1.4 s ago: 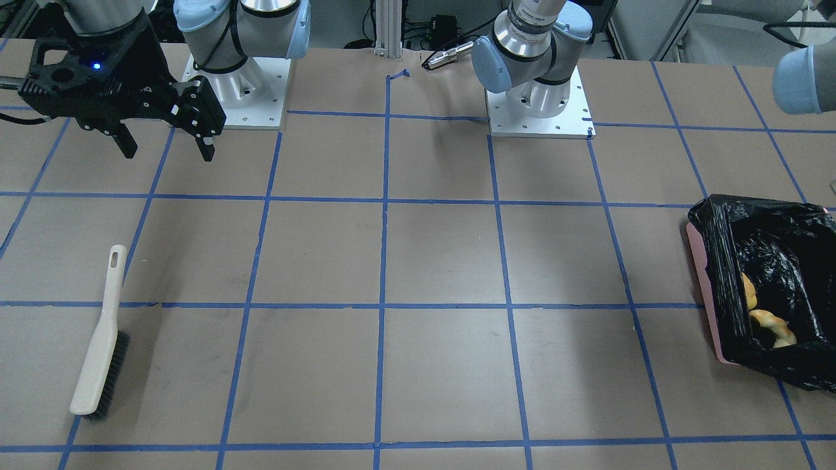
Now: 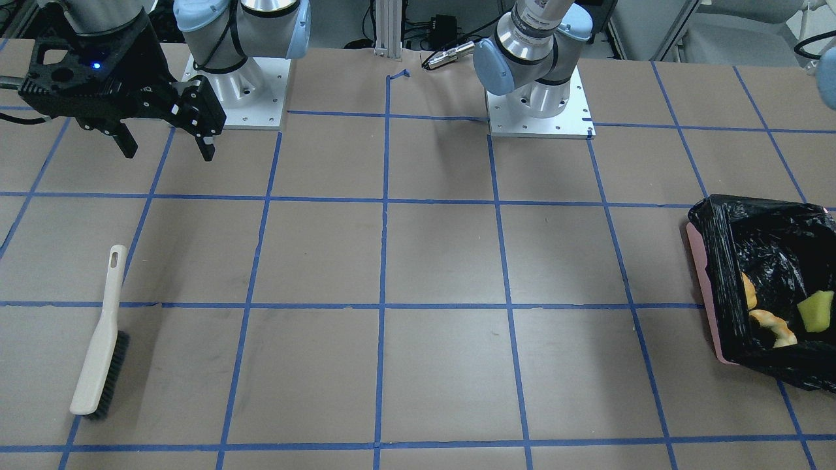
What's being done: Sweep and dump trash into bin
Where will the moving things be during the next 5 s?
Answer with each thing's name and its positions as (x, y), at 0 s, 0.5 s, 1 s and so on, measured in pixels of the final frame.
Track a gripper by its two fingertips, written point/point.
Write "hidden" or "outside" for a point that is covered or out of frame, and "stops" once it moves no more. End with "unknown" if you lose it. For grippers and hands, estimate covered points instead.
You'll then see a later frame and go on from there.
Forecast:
white dustpan: hidden hidden hidden (828, 312) (757, 328) (658, 350) (594, 361) (539, 366) (534, 358) stops
robot's left gripper: outside outside outside outside outside (756, 347)/(743, 326) (671, 367)/(663, 347) (622, 371)/(618, 352) (608, 367)/(605, 348) (612, 364)/(609, 345) (634, 379)/(621, 327)

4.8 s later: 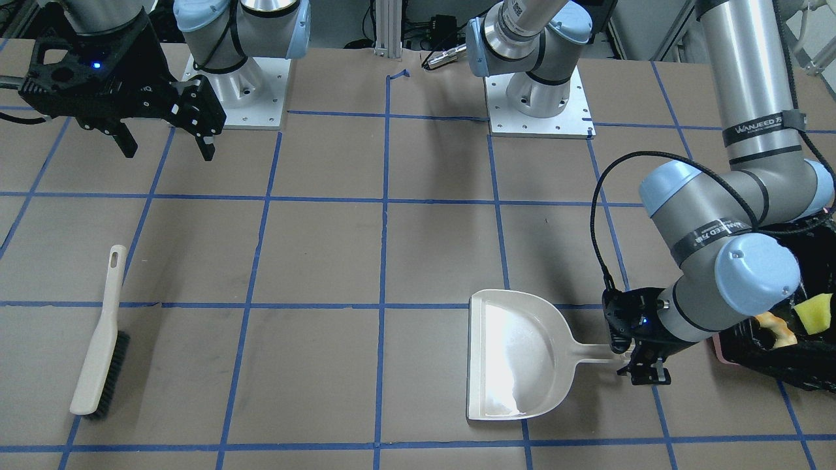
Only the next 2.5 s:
robot's left gripper: (619, 371)/(613, 338) (644, 369)/(620, 315) (640, 330)/(597, 281) (620, 278)/(561, 242) (600, 211)/(536, 198) (594, 175)/(531, 169)

